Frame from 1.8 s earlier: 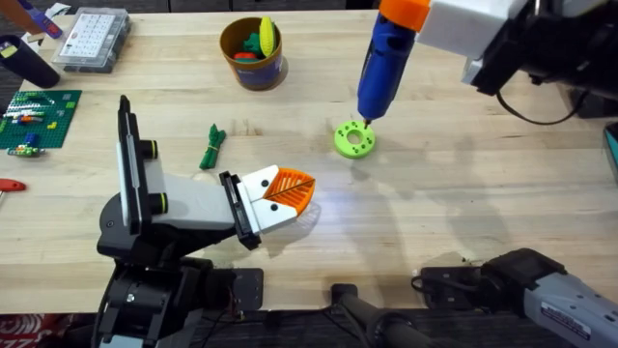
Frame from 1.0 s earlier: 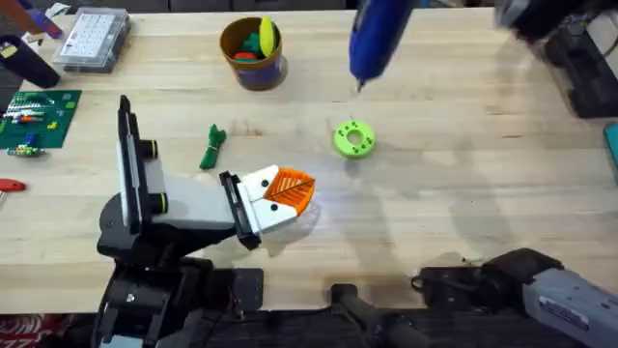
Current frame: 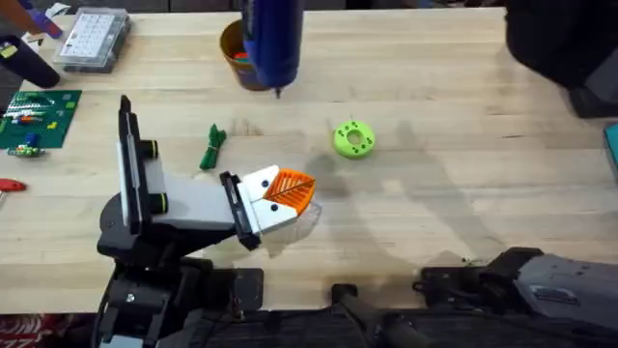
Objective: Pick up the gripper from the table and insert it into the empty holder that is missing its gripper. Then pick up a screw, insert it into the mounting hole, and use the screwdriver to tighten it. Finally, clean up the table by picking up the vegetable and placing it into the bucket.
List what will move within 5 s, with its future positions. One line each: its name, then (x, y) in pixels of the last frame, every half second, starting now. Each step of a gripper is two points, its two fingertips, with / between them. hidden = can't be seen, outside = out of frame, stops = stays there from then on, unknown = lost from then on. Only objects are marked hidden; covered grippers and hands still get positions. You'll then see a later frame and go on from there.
blue electric screwdriver: (273, 10) (242, 19) (238, 35) (233, 51) (227, 66) (223, 79) (223, 87) (225, 90) (228, 95) stops
right gripper: outside outside outside outside (210, 79)/(208, 30) (208, 98)/(206, 47) (210, 112)/(209, 60) (212, 114)/(211, 62) (215, 118)/(214, 69) stops

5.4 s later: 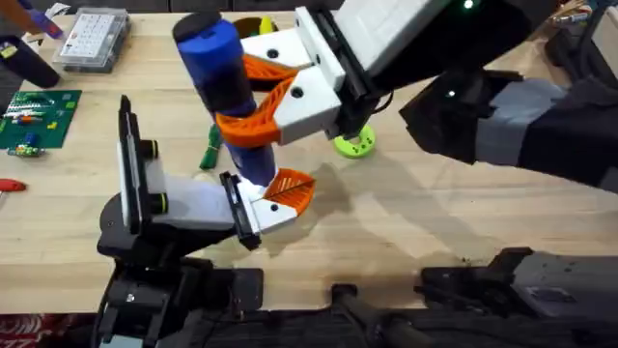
blue electric screwdriver: (230, 100) (231, 102) (231, 102) (239, 36) (267, 21) (312, 41) (395, 59) (447, 72) (438, 93) (431, 106) (425, 113)
right gripper: (217, 122)/(216, 73) (219, 125)/(218, 76) (219, 125)/(218, 76) (214, 32)/(215, 0) (243, 7)/(246, 0) (286, 26)/(295, 12) (364, 49)/(381, 29) (412, 69)/(429, 45) (407, 98)/(417, 78) (405, 116)/(412, 94) (404, 125)/(412, 99)

